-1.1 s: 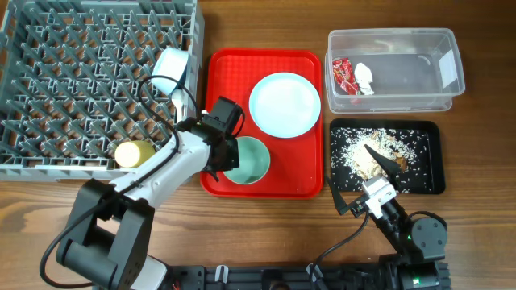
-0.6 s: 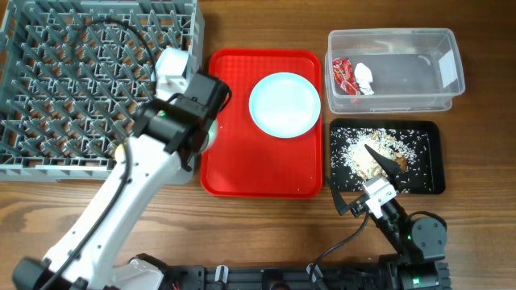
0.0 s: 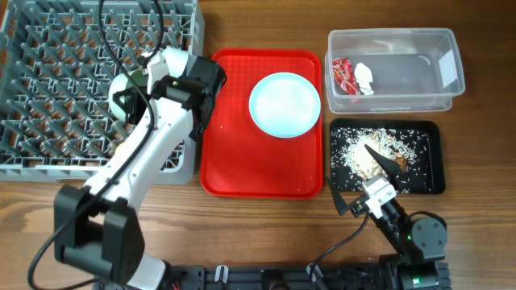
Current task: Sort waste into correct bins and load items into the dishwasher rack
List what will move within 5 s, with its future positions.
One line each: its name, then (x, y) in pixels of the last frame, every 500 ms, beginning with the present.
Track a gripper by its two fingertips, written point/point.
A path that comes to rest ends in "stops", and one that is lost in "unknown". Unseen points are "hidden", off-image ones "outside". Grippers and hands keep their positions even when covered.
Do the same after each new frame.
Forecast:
pale green bowl: (128, 96) (133, 105) (148, 113) (161, 123) (163, 128) (166, 133) hidden hidden (166, 134) (166, 134) hidden
light blue plate: (285, 105) (285, 105) (285, 105) (285, 105) (285, 105) (285, 105) (211, 90) (119, 71) (104, 72) (110, 84) (115, 89)
robot's left gripper: (116, 98)/(116, 98) (121, 108)/(121, 108) (140, 112)/(142, 112) (134, 128)/(162, 131) (232, 104)/(265, 103) (240, 103)/(257, 101) (233, 112)/(233, 112) (96, 84)/(96, 84) (82, 68)/(82, 68) (91, 71)/(94, 71) (138, 64)/(162, 69)

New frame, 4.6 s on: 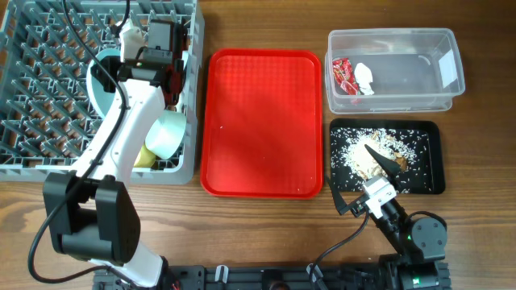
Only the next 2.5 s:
robot's left gripper: (95, 71)/(99, 71) (145, 68)/(180, 74) (128, 143)/(185, 146) (143, 126)/(193, 141) (171, 153)/(211, 170) (168, 152)/(208, 165)

